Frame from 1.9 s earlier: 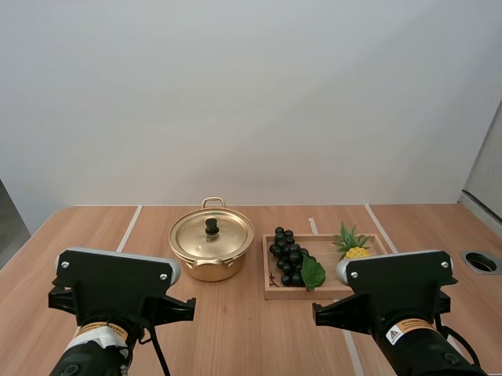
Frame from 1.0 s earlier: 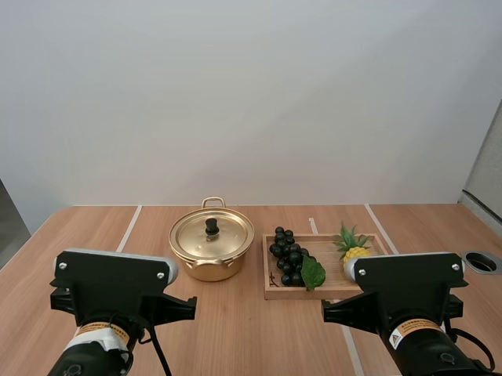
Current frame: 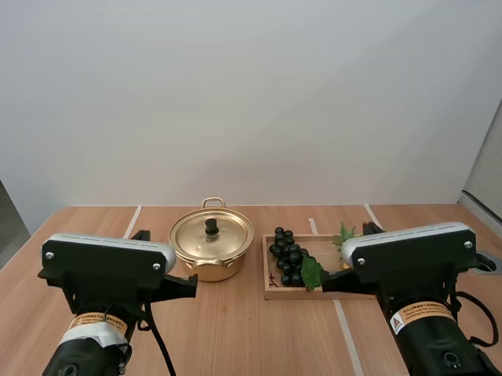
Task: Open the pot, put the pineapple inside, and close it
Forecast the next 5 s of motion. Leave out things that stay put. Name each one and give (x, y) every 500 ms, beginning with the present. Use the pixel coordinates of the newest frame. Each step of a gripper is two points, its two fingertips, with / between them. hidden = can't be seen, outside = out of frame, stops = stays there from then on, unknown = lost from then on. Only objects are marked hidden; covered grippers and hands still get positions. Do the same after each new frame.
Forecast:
robot's left gripper: (145, 250)/(145, 250) (80, 123)/(80, 123) outside outside (116, 34)/(116, 34) (148, 132)/(148, 132) (168, 174)/(168, 174) (178, 197)/(200, 202) (184, 204)/(212, 211) (204, 215)/(229, 224) (198, 215)/(223, 228)
robot's right gripper: (371, 245)/(371, 245) (477, 91)/(477, 91) outside outside (440, 85)/(440, 85) (398, 161)/(398, 161) (393, 208)/(393, 208) (392, 211)/(392, 211) (389, 215)/(389, 215) stops

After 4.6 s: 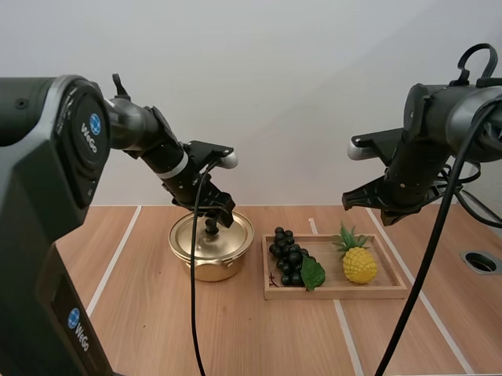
gold pot lid with black knob: (212, 234) (212, 234) (212, 234) (210, 211) (207, 172) (204, 133) (191, 103) (189, 99) (191, 101) stops
robot's left gripper: (206, 214)/(231, 225) (198, 215)/(223, 228) (199, 223)/(224, 235) (211, 226)/(221, 230) (211, 188)/(220, 193) (204, 124)/(215, 130) (189, 79)/(201, 89) (188, 79)/(200, 89) (190, 83)/(203, 93) stops
robot's right gripper: (387, 219)/(387, 219) (387, 216)/(387, 216) (387, 216)/(387, 216) (387, 216)/(387, 216) (381, 215)/(381, 215) (372, 216)/(389, 215) (361, 210)/(402, 206) (354, 228)/(395, 229) (347, 246)/(386, 249) (344, 258)/(381, 260) (343, 264)/(378, 267)

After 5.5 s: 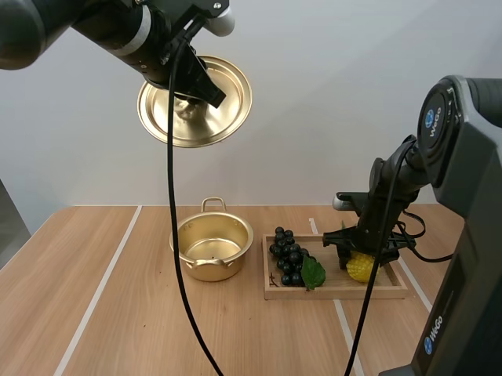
yellow toy pineapple: (358, 256) (360, 235) (361, 193) (334, 120) (274, 108) (235, 155) (217, 210) (217, 230) (218, 240) (216, 243) (215, 247)
robot's left gripper: (194, 83)/(206, 92) (194, 86)/(207, 95) outside outside outside outside outside outside outside stops
robot's right gripper: (343, 267)/(376, 269) (342, 264)/(372, 266) (346, 204)/(377, 205) (328, 127)/(360, 128) (238, 111)/(269, 107) (202, 180)/(226, 170) (203, 226)/(225, 217) (203, 246)/(225, 236) (205, 261)/(226, 252) (209, 265)/(229, 255) (206, 266)/(230, 255)

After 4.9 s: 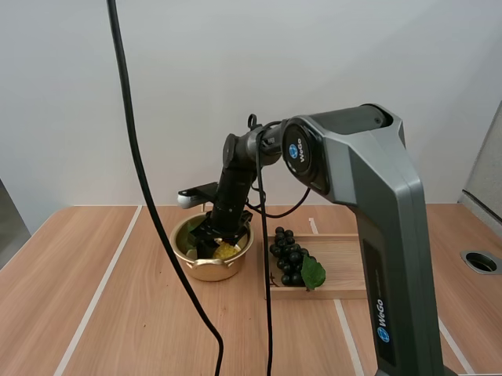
gold pot lid with black knob: hidden hidden hidden hidden hidden hidden hidden (182, 61) (194, 143) (199, 179) (207, 205)
robot's left gripper: outside outside outside outside outside outside outside (176, 45)/(192, 50) (190, 129)/(203, 132) (197, 174)/(209, 178) (206, 199)/(217, 202)
robot's right gripper: (207, 266)/(230, 255) (206, 265)/(229, 254) (206, 236)/(230, 222) (206, 174)/(233, 157) (302, 82)/(343, 60) (375, 39)/(430, 23) (410, 48)/(410, 48) (394, 108)/(394, 108) (376, 146)/(376, 146) stops

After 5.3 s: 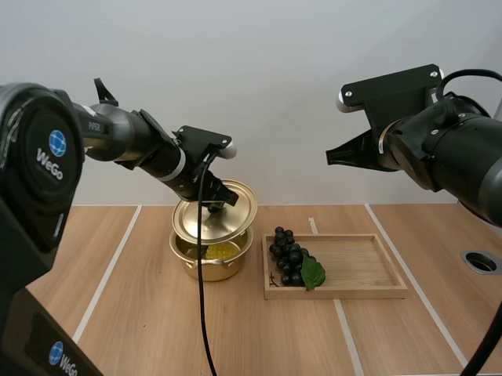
gold pot lid with black knob: (215, 211) (208, 222) (207, 231) stops
robot's left gripper: (214, 200)/(224, 204) (208, 212)/(217, 217) (208, 219)/(218, 224) (209, 220)/(219, 224) (209, 219)/(219, 224) (203, 217)/(227, 227) (205, 175)/(231, 187) (173, 69)/(211, 91) outside/(164, 27) outside outside
robot's right gripper: (375, 147)/(375, 147) (375, 147)/(375, 147) (375, 147)/(375, 147) (375, 147)/(375, 147) (375, 147)/(375, 147) (375, 147)/(375, 147) (375, 147)/(375, 147) (374, 145)/(374, 145) (390, 122)/(390, 122) (423, 72)/(423, 72) (431, 42)/(432, 42)

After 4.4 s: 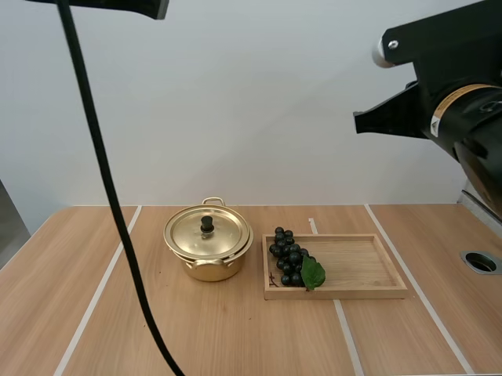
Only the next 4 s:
robot's left gripper: outside outside (82, 136)/(82, 136) (116, 211)/(117, 211) (134, 254)/(134, 254) (137, 272)/(137, 272) stops
robot's right gripper: (412, 94)/(412, 94) (434, 41)/(434, 41) (405, 93)/(405, 93) (380, 199)/(380, 199) (380, 261)/(380, 261) (381, 282)/(381, 282) (370, 282)/(370, 282) (366, 285)/(366, 285) (365, 285)/(365, 285)

